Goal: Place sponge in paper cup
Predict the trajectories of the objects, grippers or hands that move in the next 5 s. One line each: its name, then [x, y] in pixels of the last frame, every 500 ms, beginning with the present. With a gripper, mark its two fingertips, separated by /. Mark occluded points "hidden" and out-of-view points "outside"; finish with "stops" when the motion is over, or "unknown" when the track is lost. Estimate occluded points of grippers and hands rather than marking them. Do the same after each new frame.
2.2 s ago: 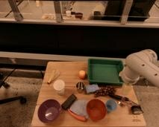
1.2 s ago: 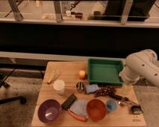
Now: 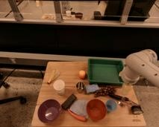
robot's right gripper: [124, 93]/[119, 75] [124, 93]/[119, 75] [124, 93]/[119, 75] [124, 93]/[119, 75] [124, 93]/[119, 75] [124, 93]/[119, 75] [124, 93]/[119, 75] [123, 92]/[118, 75] [119, 93]/[112, 77] [115, 96]/[107, 79] [112, 98]/[104, 82]

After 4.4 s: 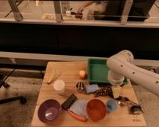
robot's right gripper: [116, 95]/[108, 79] [113, 98]/[105, 82] [110, 99]/[101, 83] [105, 99]/[96, 84] [102, 99]/[94, 84] [102, 99]/[93, 84] [100, 98]/[92, 84] [99, 97]/[91, 84] [99, 96]/[91, 82] stops

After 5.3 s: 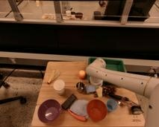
robot's right gripper: [99, 95]/[91, 82] [98, 96]/[90, 83] [95, 97]/[88, 84] [94, 96]/[88, 82] [92, 96]/[88, 82] [91, 96]/[87, 82] [91, 95]/[88, 83] [90, 91]/[89, 88] [90, 90]/[90, 89] [90, 88]/[90, 86] [88, 85]/[88, 84]

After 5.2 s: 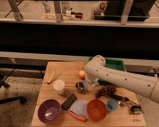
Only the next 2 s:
blue sponge: [90, 85] [86, 87] [81, 88] [72, 90] [69, 90]
robot's right gripper: [88, 84]/[87, 83] [85, 84]/[84, 83] [79, 87]/[78, 86] [69, 91]/[68, 89] [67, 90]/[66, 89]

